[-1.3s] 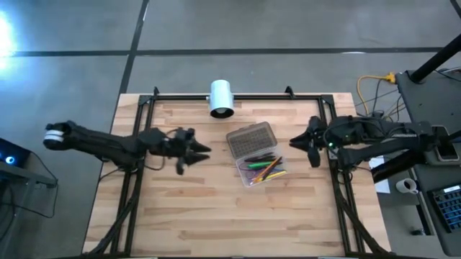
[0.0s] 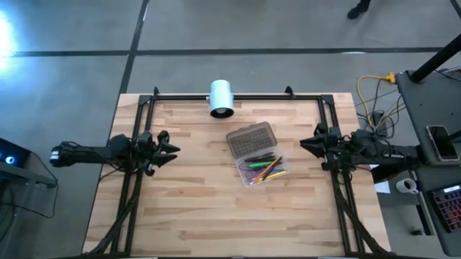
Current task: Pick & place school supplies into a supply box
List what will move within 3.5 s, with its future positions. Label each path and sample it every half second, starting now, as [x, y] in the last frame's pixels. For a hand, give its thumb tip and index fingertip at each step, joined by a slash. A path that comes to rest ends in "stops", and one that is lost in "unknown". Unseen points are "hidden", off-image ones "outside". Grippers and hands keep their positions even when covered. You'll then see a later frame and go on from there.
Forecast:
passerby's hand: outside outside outside outside [202, 18]/[207, 22] [129, 22]/[135, 26] [94, 60]/[100, 63] [73, 83]/[80, 86]

